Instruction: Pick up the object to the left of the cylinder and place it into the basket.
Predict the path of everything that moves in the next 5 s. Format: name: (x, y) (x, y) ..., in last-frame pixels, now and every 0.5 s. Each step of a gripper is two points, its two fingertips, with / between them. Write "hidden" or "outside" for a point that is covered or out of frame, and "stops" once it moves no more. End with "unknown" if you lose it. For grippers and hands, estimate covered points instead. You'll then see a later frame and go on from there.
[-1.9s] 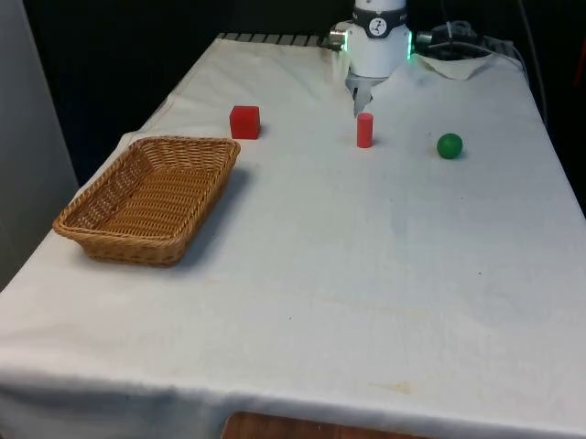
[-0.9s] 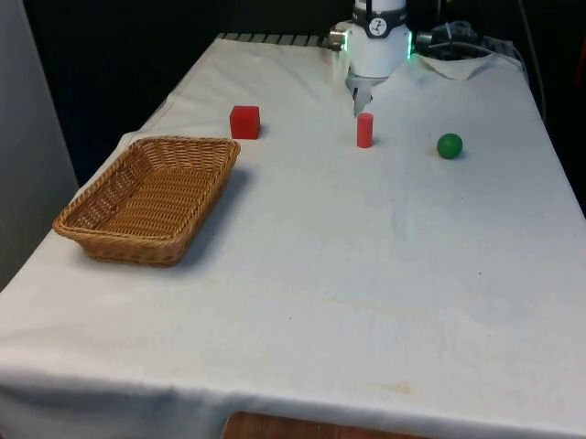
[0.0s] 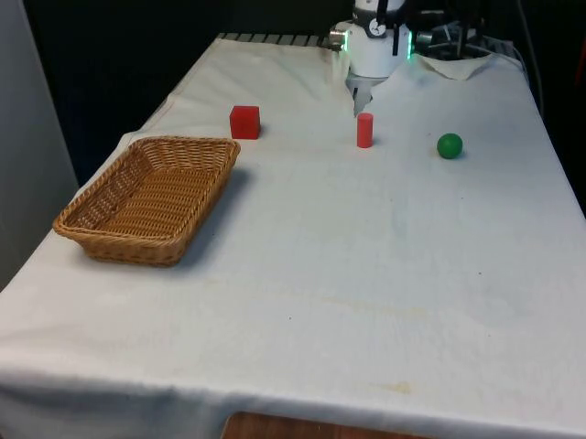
black robot gripper: (395, 54)/(459, 55) (407, 67)/(470, 67) (416, 83)/(475, 83) (415, 102)/(472, 102) (411, 116)/(467, 117) (407, 130)/(461, 131) (414, 134)/(467, 135) (420, 137)/(473, 139) (421, 142)/(474, 144) (426, 147)/(469, 149) (432, 151)/(461, 152)

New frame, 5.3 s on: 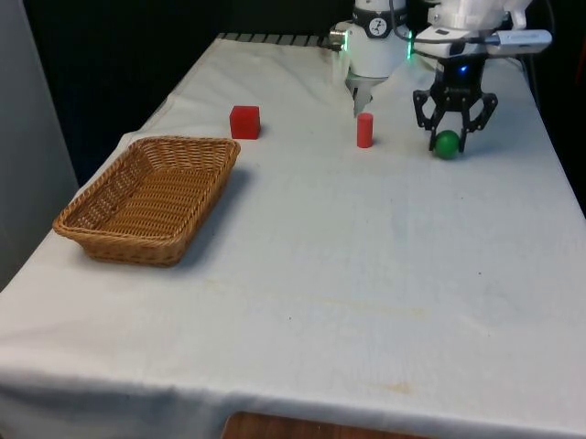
green ball: (447, 143) (439, 140) (433, 134) (428, 121) (420, 109) (399, 102) (374, 101) (338, 103) (303, 106) (267, 113) (232, 121)
black robot gripper: (431, 149)/(461, 151) (424, 146)/(455, 148) (416, 141)/(448, 143) (410, 129)/(444, 131) (402, 117)/(437, 119) (382, 111)/(417, 112) (355, 108)/(391, 112) (320, 110)/(355, 115) (284, 112)/(319, 118) (249, 118)/(283, 125) (214, 126)/(247, 134)

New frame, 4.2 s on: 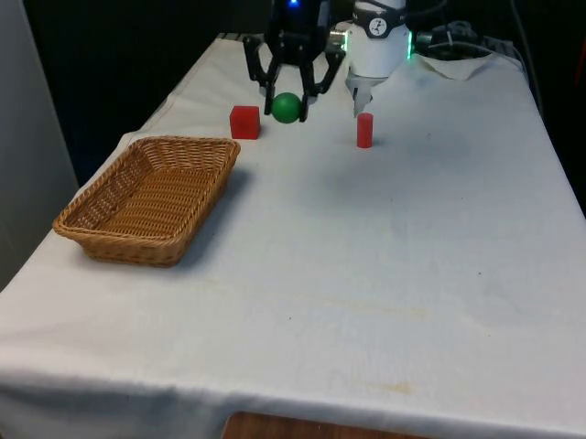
green ball: (286, 108) (251, 117) (216, 125) (184, 135) (156, 150) (142, 168) (151, 179) (158, 189) (167, 189) stops
black robot gripper: (267, 113)/(302, 120) (232, 121)/(266, 129) (197, 129)/(231, 138) (166, 137)/(199, 147) (139, 152)/(170, 163) (125, 170)/(156, 180) (136, 181)/(166, 191) (140, 188)/(172, 199) (132, 180)/(179, 197) (127, 168)/(181, 186) (125, 154)/(180, 171)

